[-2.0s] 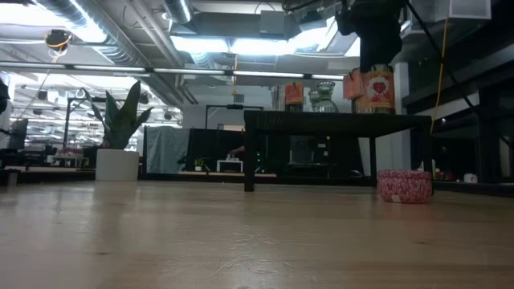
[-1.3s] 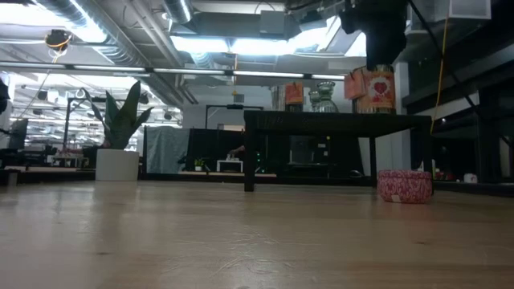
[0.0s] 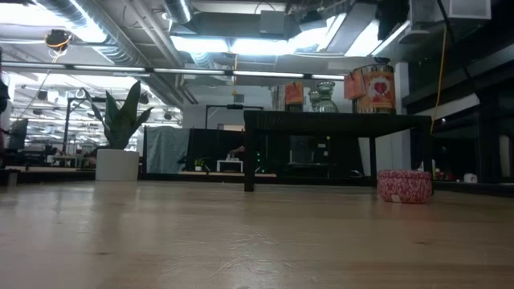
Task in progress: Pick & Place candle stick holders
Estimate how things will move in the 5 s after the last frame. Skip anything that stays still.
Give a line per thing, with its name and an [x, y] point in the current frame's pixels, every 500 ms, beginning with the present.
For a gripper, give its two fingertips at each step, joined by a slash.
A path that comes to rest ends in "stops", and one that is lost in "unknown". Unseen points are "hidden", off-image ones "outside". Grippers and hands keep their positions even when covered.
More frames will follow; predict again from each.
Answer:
orange-labelled candle jar: [374, 90] [374, 90] [374, 90] [374, 90] [367, 90] [358, 90] [352, 89] [340, 89] [318, 88] [304, 89] [295, 90]
robot's right gripper: [382, 34]/[381, 43] [399, 30]/[398, 32] [414, 77]/[413, 78] [402, 91]/[402, 91] [383, 95]/[383, 95] [374, 93]/[374, 93] [381, 96]/[381, 96] [360, 83]/[360, 83] [342, 83]/[342, 83] [324, 79]/[324, 79] [316, 72]/[316, 72]

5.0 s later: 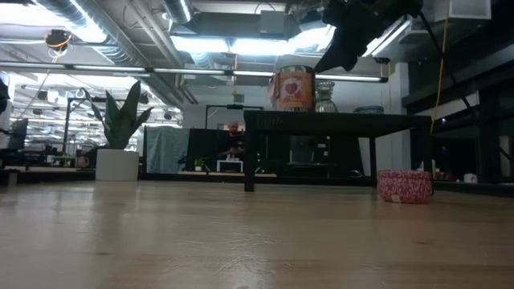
robot's right gripper: [316, 72]/[316, 72] [319, 70]/[319, 70] [304, 81]/[304, 81] [310, 67]/[310, 67] [355, 41]/[355, 41] [381, 39]/[381, 39] [410, 75]/[408, 81] [436, 94]/[420, 113] [438, 123]/[411, 140] [419, 151]/[396, 161] [410, 161]/[394, 167]

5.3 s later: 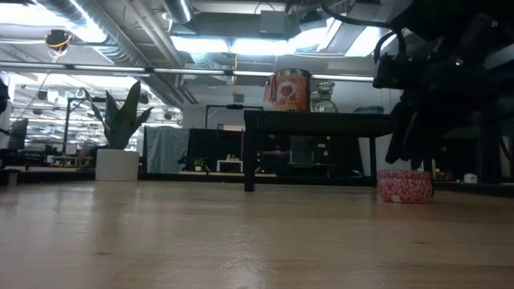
pink patterned candle tin: [405, 186] [405, 186] [405, 186] [405, 185] [405, 179] [405, 173] [402, 141] [398, 93] [397, 89] [392, 96] [383, 101]
robot's right gripper: [401, 161]/[388, 165] [407, 173]/[394, 176] [409, 181]/[398, 184] [410, 183]/[401, 185] [409, 182]/[401, 184] [411, 168]/[402, 170] [408, 136]/[400, 144] [402, 78]/[397, 93] [396, 77]/[400, 91] [386, 93]/[400, 102] [374, 96]/[391, 106]

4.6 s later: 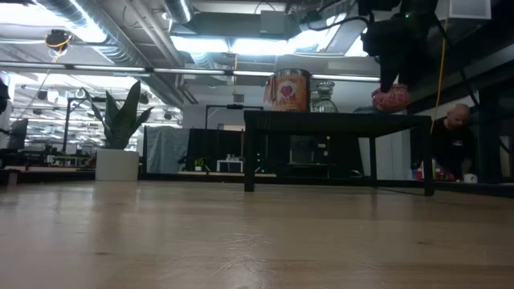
pink patterned candle tin: [391, 98] [381, 101] [381, 101] [381, 101] [382, 104] stops
robot's right gripper: [385, 93]/[399, 102] [374, 96]/[391, 106] [372, 97]/[391, 104] [373, 97]/[391, 104] [375, 102]/[394, 108] [374, 107]/[394, 113] [374, 109]/[398, 115] [366, 95]/[388, 104] [363, 63]/[378, 78] [368, 35]/[372, 58] outside/[353, 26]

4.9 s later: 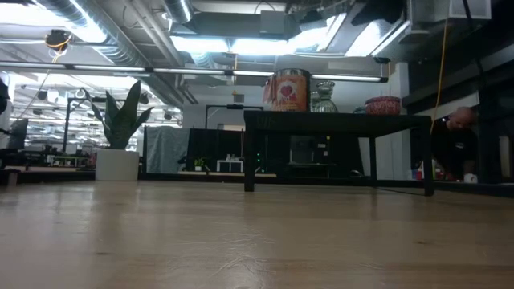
robot's right gripper: outside/[353, 26] outside/[351, 24] outside/[357, 23] outside/[402, 7] outside/[454, 7] outside outside outside outside outside outside

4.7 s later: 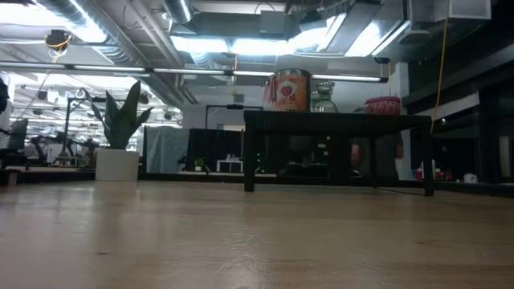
ribbed glass candlestick holder: hidden hidden [496, 85] [448, 75] [388, 63] [349, 67] [345, 87] [341, 93] [337, 93] stops
robot's right gripper: outside outside outside [430, 23]/[421, 41] [372, 9]/[376, 25] [355, 42]/[359, 54] [347, 69]/[353, 77] [341, 79]/[347, 86] [338, 78]/[344, 85] [336, 78]/[343, 86] [332, 79]/[340, 87]

